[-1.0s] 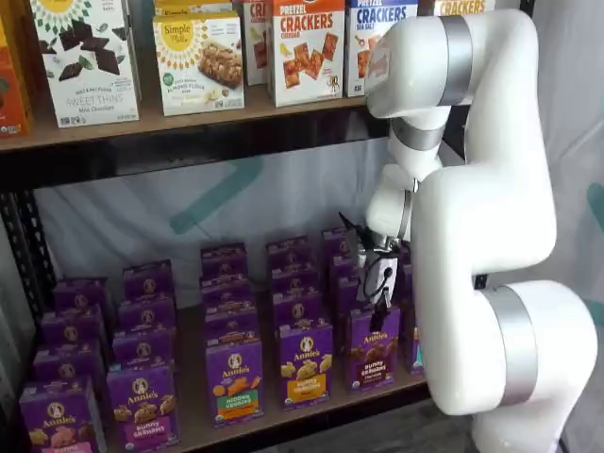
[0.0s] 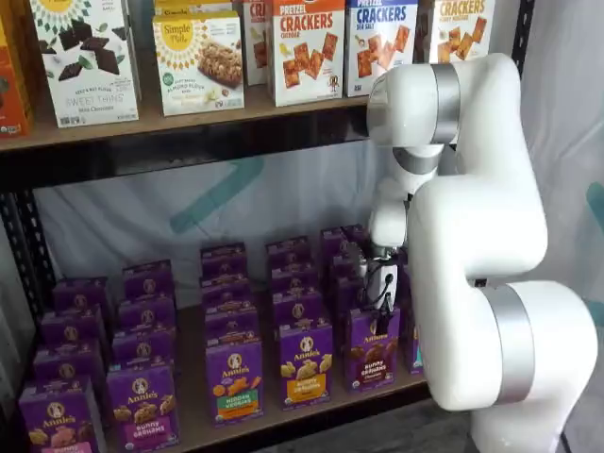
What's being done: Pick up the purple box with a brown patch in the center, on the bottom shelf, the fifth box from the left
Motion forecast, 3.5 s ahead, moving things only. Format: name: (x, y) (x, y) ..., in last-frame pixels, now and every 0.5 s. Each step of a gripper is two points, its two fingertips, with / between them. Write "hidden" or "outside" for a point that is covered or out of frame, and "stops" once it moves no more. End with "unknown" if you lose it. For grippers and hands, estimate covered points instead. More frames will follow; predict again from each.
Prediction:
robot gripper: (381, 334)/(371, 313) (379, 338)/(369, 318) (377, 342)/(368, 321) (376, 341)/(369, 325) (375, 340)/(371, 330) (375, 340)/(371, 330) (377, 340)/(374, 331) (380, 341)/(377, 331)

